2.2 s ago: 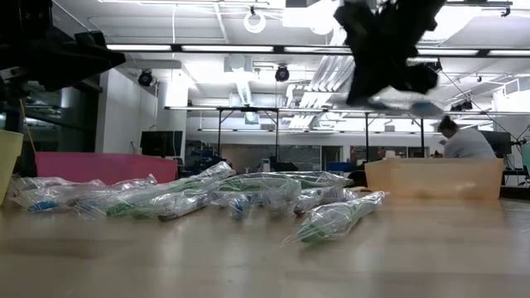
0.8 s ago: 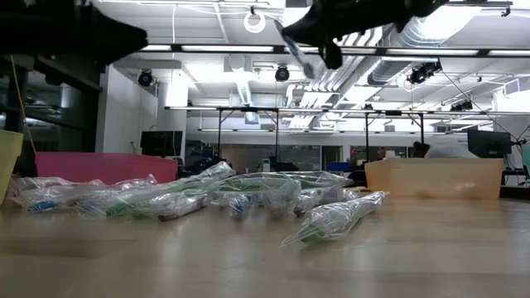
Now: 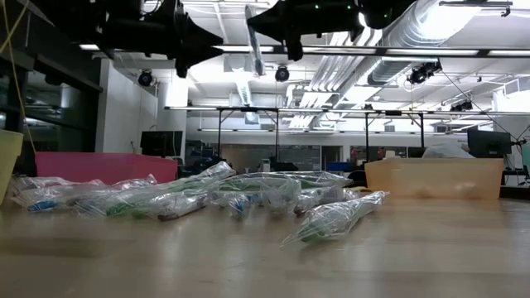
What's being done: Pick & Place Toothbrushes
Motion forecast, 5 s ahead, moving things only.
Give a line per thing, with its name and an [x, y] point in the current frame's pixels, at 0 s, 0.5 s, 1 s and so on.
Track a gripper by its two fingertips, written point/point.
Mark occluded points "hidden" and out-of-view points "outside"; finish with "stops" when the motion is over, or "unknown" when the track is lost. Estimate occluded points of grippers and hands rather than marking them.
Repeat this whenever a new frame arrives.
wrapped blue and white toothbrush: [254, 41] [244, 48] [229, 56] [229, 55] [224, 55] [160, 108] hidden hidden hidden hidden hidden
robot's left gripper: [224, 50]/[224, 40] [233, 56]/[233, 45] [234, 62]/[234, 46] [234, 54]/[234, 53] [228, 58]/[228, 57] [156, 118]/[156, 117] [124, 135]/[128, 134] [130, 134]/[140, 130] [158, 103]/[153, 95] [113, 129]/[117, 119] [97, 133]/[106, 126]
robot's right gripper: [249, 23]/[249, 24] [240, 31]/[241, 32] [226, 37]/[226, 38] [225, 36]/[226, 37] [231, 27]/[235, 42] [274, 20]/[281, 40] [283, 25]/[292, 44] [291, 39]/[301, 58] [312, 46]/[324, 63] [356, 42]/[371, 56] [379, 50]/[395, 57]

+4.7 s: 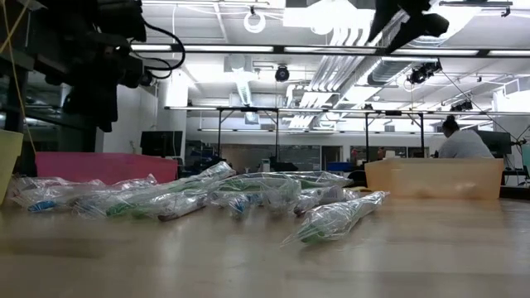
wrapped grey toothbrush: [58, 188] [58, 188] [58, 188] [57, 189] [57, 191] [65, 163] [76, 118] hidden hidden hidden hidden
robot's left gripper: [108, 131]/[114, 122] [91, 139]/[102, 132] [81, 163]/[95, 161] [84, 183]/[98, 182] [84, 194]/[95, 195] [112, 174]/[114, 174] [107, 85]/[108, 85] outside outside [47, 97]/[56, 95] [130, 153]/[137, 152]
robot's right gripper: [369, 44]/[385, 55] [381, 51]/[397, 57] [386, 55]/[400, 60] [386, 56]/[400, 60] [386, 56]/[400, 60] [386, 56]/[400, 60] [394, 59]/[407, 62] [392, 57]/[406, 60] stops

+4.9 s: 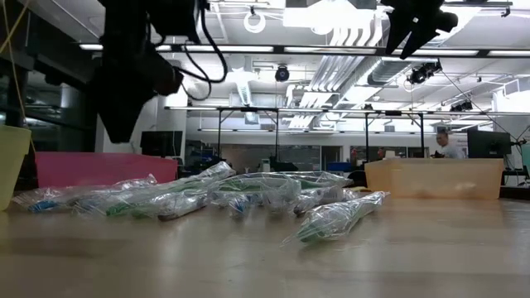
wrapped blue and white toothbrush: [86, 195] [86, 195] [81, 196] [76, 196] [75, 195] [82, 191] [106, 168] [131, 130] [120, 106] [108, 141] hidden
robot's left gripper: [119, 145]/[127, 145] [134, 173]/[142, 174] [128, 194]/[135, 197] [127, 198]/[129, 198] [132, 196]/[133, 196] [139, 196]/[140, 196] [163, 171]/[164, 171] [185, 130]/[186, 130] [150, 107]/[151, 107] [133, 140]/[133, 140] [128, 142]/[136, 144]

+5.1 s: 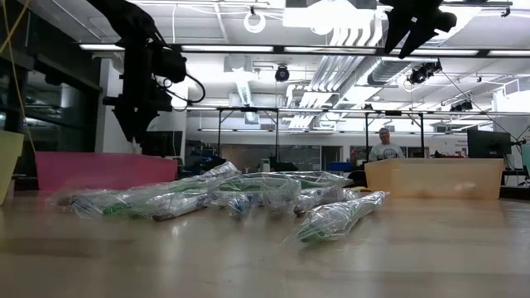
wrapped brown and white toothbrush: [119, 196] [119, 196] [119, 196] [119, 196] [119, 196] [119, 196] [116, 196] [113, 196] [98, 174] [87, 97] [3, 75]
robot's left gripper: [130, 141]/[137, 143] [164, 125]/[171, 125] [163, 130]/[169, 129] [155, 146]/[160, 145] [146, 164]/[155, 162] [162, 176]/[174, 174] [149, 194]/[162, 194] [136, 195]/[146, 196] [152, 183]/[152, 183] [142, 85]/[142, 85] outside
robot's right gripper: [387, 54]/[401, 58] [393, 57]/[407, 60] [406, 57]/[418, 63] [409, 57]/[420, 72] [396, 5]/[396, 29] outside/[412, 26] [433, 6]/[425, 35] [436, 12]/[428, 40] [435, 14]/[427, 41] [435, 16]/[428, 43] [433, 18]/[427, 44]

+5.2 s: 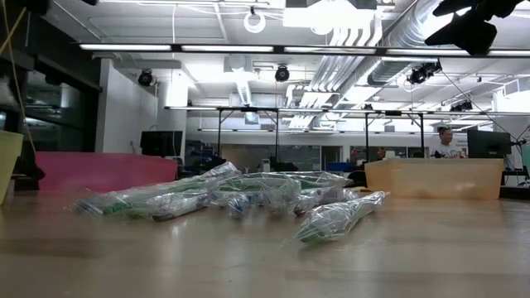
wrapped blue and white toothbrush: [136, 197] [136, 197] [136, 197] [136, 197] [136, 197] [136, 197] [136, 197] [136, 197] [136, 198] [136, 191] [135, 181]
robot's left gripper: outside outside outside outside outside outside [110, 99]/[104, 93] [144, 153]/[158, 152] [123, 184]/[140, 185] [118, 206]/[135, 209] [123, 207]/[124, 207]
robot's right gripper: [434, 18]/[427, 44] [434, 20]/[428, 45] [440, 35]/[435, 57] stops

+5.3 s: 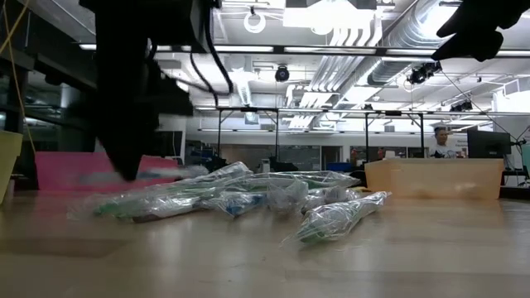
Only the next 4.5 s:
wrapped blue and white toothbrush: [135, 175] [119, 122] [120, 133] [111, 151] hidden hidden hidden hidden hidden hidden
robot's left gripper: [127, 177]/[128, 177] [123, 120]/[124, 120] [120, 137]/[120, 137] [105, 151]/[112, 154] [159, 149]/[168, 148] [190, 149]/[198, 146] [218, 166]/[226, 164] [239, 175]/[249, 176] [236, 186]/[246, 187] [215, 191]/[226, 194]
robot's right gripper: [438, 38]/[433, 59] [426, 42]/[428, 60] [423, 41]/[427, 60] [420, 42]/[427, 61] [419, 41]/[428, 62] [416, 47]/[426, 67] [415, 51]/[425, 70] [418, 53]/[427, 71] [419, 56]/[427, 72] [421, 58]/[429, 74]

